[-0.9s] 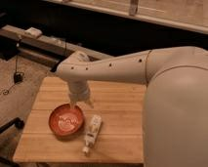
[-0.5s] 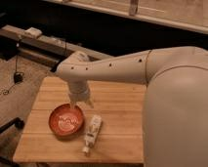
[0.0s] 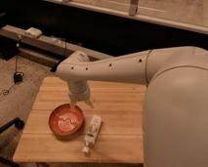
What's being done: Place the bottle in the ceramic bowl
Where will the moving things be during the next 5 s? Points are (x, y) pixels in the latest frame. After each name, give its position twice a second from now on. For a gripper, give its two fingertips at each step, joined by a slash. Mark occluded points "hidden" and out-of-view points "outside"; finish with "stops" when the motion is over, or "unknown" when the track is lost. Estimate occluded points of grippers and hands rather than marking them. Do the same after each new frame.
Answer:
white labeled bottle: (93, 133) (93, 133) (93, 133) (93, 133) (93, 133) (93, 133) (93, 133) (92, 133) (91, 133) (93, 124) (86, 110)
robot's right gripper: (73, 111)/(93, 108) (73, 111)/(93, 108) (73, 111)/(93, 108) (73, 111)/(93, 108) (78, 116)/(98, 115) (80, 122)/(100, 124) (83, 126)/(101, 129) (85, 127)/(103, 131) (88, 129)/(99, 131) (95, 122)/(96, 122) (88, 109)/(90, 109)

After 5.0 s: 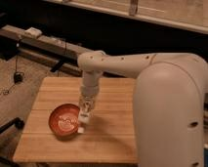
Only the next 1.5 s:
white labeled bottle: (86, 110) (70, 109) (67, 112) (65, 113)
robot's right gripper: (88, 109)/(90, 109) (68, 108)/(76, 108) (56, 112)/(77, 111) (54, 111)/(77, 109)

